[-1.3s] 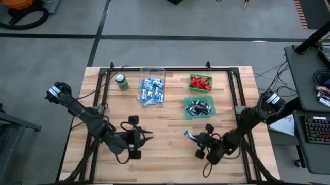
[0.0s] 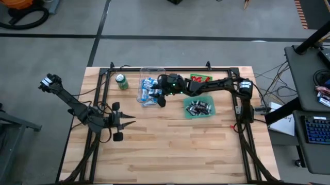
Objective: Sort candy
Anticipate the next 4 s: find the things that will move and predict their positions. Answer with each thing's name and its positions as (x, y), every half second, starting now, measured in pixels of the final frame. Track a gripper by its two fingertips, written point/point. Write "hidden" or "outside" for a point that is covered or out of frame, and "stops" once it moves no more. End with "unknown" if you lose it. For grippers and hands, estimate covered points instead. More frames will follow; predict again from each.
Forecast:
robot's left gripper: (136, 119)/(136, 122) (131, 115)/(131, 118) (127, 108)/(128, 111) (128, 101)/(129, 104) (127, 98)/(128, 100) stops
robot's right gripper: (149, 94)/(151, 88) (168, 110)/(167, 104) (196, 109)/(195, 103) (207, 112)/(206, 106) stops

